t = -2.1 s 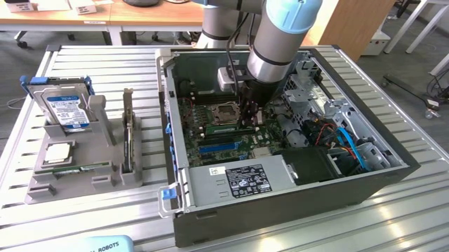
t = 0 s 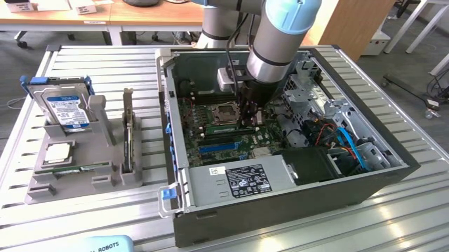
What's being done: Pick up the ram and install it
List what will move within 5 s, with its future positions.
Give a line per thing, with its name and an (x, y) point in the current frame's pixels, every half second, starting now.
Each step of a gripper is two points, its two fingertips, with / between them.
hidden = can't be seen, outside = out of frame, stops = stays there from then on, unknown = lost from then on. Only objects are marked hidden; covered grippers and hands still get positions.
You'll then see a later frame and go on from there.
gripper: (241, 125)/(241, 126) (241, 126)/(241, 126) (241, 126)/(241, 126) (241, 126)/(241, 127) (241, 127)/(241, 127) (241, 126)/(241, 127) (240, 124)/(242, 129) (240, 124)/(242, 129) (241, 122)/(242, 127) (242, 119)/(243, 124) (243, 116)/(244, 121)

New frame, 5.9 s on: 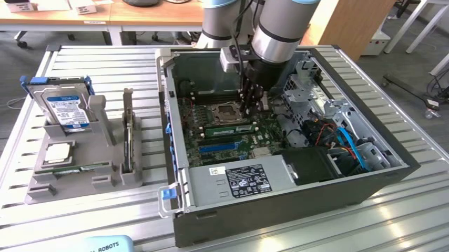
gripper: (244, 111)/(246, 116) (244, 111)/(246, 116) (244, 111)/(246, 116) (244, 111)/(245, 116) (245, 113)/(245, 113) (245, 113)/(245, 113) (245, 115)/(245, 115) (245, 115)/(245, 115) (249, 115)/(249, 115) (253, 114)/(253, 114) (257, 114)/(257, 114)

